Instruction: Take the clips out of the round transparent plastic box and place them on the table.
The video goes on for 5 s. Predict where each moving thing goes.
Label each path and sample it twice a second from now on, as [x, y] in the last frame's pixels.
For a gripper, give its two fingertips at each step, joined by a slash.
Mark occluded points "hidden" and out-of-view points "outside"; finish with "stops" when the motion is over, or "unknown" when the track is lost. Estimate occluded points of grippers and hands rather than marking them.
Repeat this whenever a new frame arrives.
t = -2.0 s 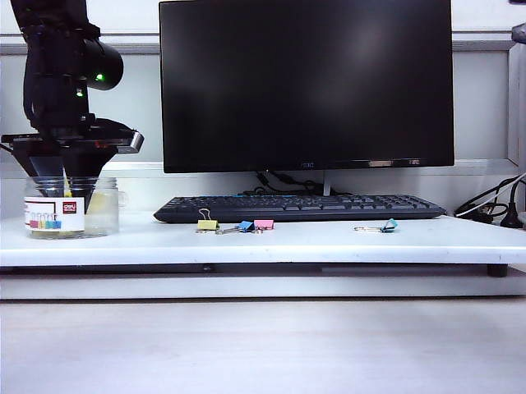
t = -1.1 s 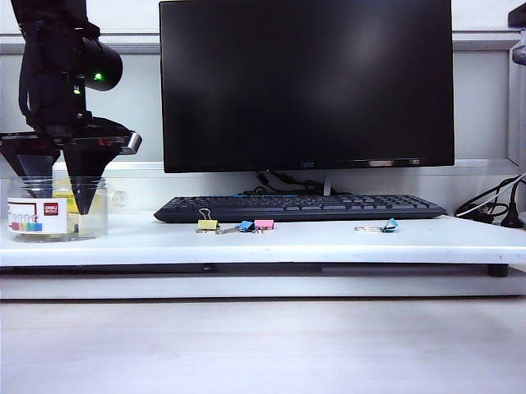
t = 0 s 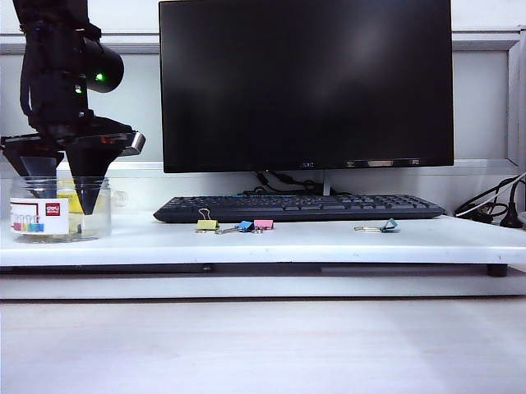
round transparent plastic box: [61, 209] [62, 209] [62, 209] [61, 210] [63, 210] [67, 209] [70, 209] stops
yellow binder clip: [72, 231] [75, 231] [74, 231] [73, 231] [73, 231] [74, 231] [80, 226] [83, 204] [94, 148] [158, 131] [184, 187]
robot's left gripper: [53, 217]/[88, 216] [57, 219]/[91, 218] [56, 220]/[89, 219] [58, 226]/[87, 224] [61, 233]/[83, 232] [66, 234]/[83, 235] [72, 233]/[90, 233] [78, 207]/[95, 207] [90, 146]/[107, 143] [158, 129]/[174, 125] [185, 193]/[202, 191]
robot's right gripper: outside outside outside/[328, 8] outside outside outside outside outside outside stops

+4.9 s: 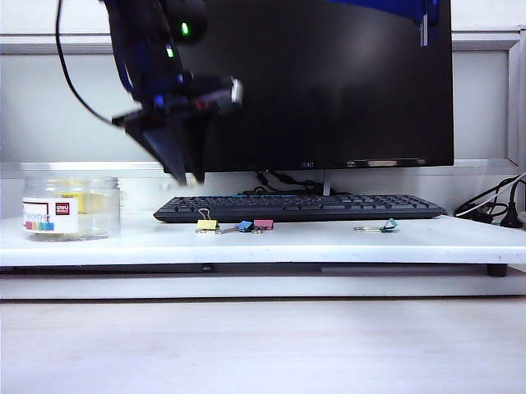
yellow binder clip: [184, 182] [184, 217] [186, 230] stops
robot's left gripper: [186, 184]/[202, 182] [185, 218]/[202, 216] [184, 230]/[202, 229] [173, 233]/[206, 230] [169, 172]/[207, 166] [75, 144]/[114, 145] [82, 150]/[120, 149] [54, 162]/[92, 164] [50, 171]/[77, 172] [54, 188]/[80, 190] [53, 196]/[79, 197]
robot's right gripper: outside outside outside outside/[329, 3] outside/[328, 2] outside outside outside outside outside outside

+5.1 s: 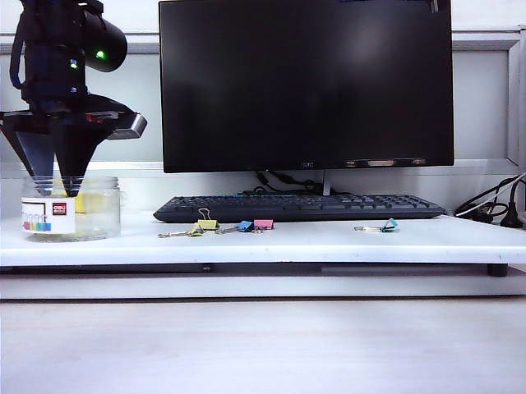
round transparent plastic box: [71, 209] [69, 209] [56, 210] [49, 210] [54, 209] [69, 208] [71, 208] [69, 208] stops
yellow binder clip: [48, 233] [46, 234] [33, 235] [26, 235] [31, 233] [47, 232] [48, 231] [47, 231] stops
robot's left gripper: [47, 197]/[73, 198] [47, 205]/[72, 207] [34, 208]/[58, 214] [26, 223]/[49, 230] [39, 218]/[61, 226] [63, 202]/[86, 209] [41, 188]/[66, 195] [39, 194]/[64, 200] [34, 209]/[62, 216] [40, 225]/[71, 229] [47, 233]/[61, 236]
robot's right gripper: outside outside outside outside outside outside/[340, 0] [335, 11]/[344, 31] stops

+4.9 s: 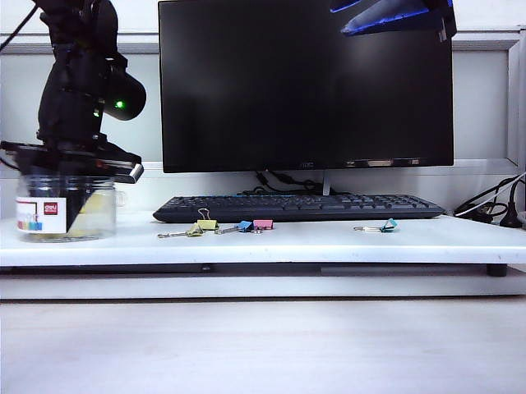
round transparent plastic box: [67, 209] [64, 209] [66, 209] [67, 209] [67, 209] [67, 209] [63, 209] [59, 209] [52, 209] [51, 209] [56, 209]
yellow binder clip: [44, 233] [44, 234] [45, 232] [45, 231] [45, 231] [45, 231] [40, 232] [35, 233] [26, 235] [26, 235] [33, 233]
robot's left gripper: [46, 234]/[62, 236] [55, 233]/[60, 234] [62, 214]/[70, 215] [76, 196]/[89, 197] [70, 204]/[84, 205] [55, 181]/[70, 182] [43, 205]/[58, 205] [33, 207]/[67, 208] [26, 225]/[58, 228] [23, 235]/[52, 239] [44, 245]/[54, 246]
robot's right gripper: [335, 10]/[344, 30] [335, 10]/[344, 30] [335, 11]/[345, 32] [335, 11]/[345, 32] [335, 12]/[344, 31] outside stops

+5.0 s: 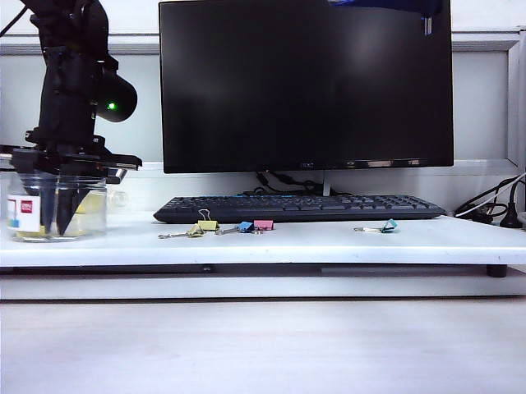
round transparent plastic box: [57, 209] [64, 209] [73, 207] [75, 207] [73, 208] [61, 209] [55, 209] [59, 209] [64, 209] [69, 209] [74, 209]
yellow binder clip: [34, 233] [43, 232] [52, 230] [53, 230] [51, 231] [36, 233] [28, 234] [33, 234] [42, 234] [54, 235] [60, 234]
robot's left gripper: [45, 245]/[56, 246] [57, 241]/[69, 242] [58, 218]/[75, 220] [58, 214]/[80, 217] [46, 207]/[66, 210] [40, 220]/[65, 223] [31, 225]/[59, 230] [38, 228]/[70, 230] [46, 236]/[70, 237] [66, 240]/[72, 240] [79, 236]/[85, 236]
robot's right gripper: outside outside outside outside outside/[332, 1] outside/[333, 3] outside/[334, 18] stops

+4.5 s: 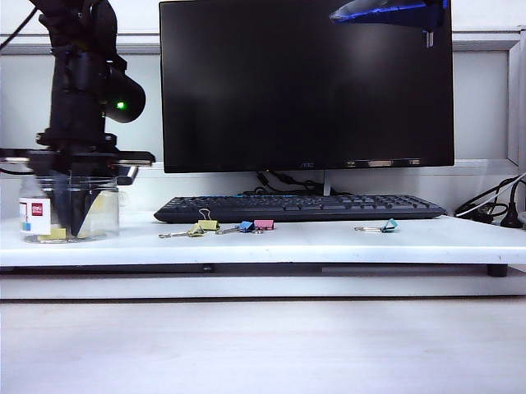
round transparent plastic box: [69, 209] [74, 209] [78, 209] [79, 209] [79, 209] [67, 209] [57, 210] [54, 211] [59, 210] [73, 209] [83, 208]
yellow binder clip: [54, 235] [60, 234] [65, 232] [66, 232] [66, 232] [53, 234] [41, 236] [36, 237] [44, 237] [62, 225] [76, 198]
robot's left gripper: [64, 240]/[72, 240] [80, 236]/[85, 236] [89, 199]/[104, 198] [81, 212]/[97, 211] [67, 202]/[83, 201] [54, 220]/[71, 220] [34, 240]/[51, 241] [49, 251]/[51, 251] [55, 251]/[57, 251] [80, 238]/[82, 238] [80, 204]/[81, 204]

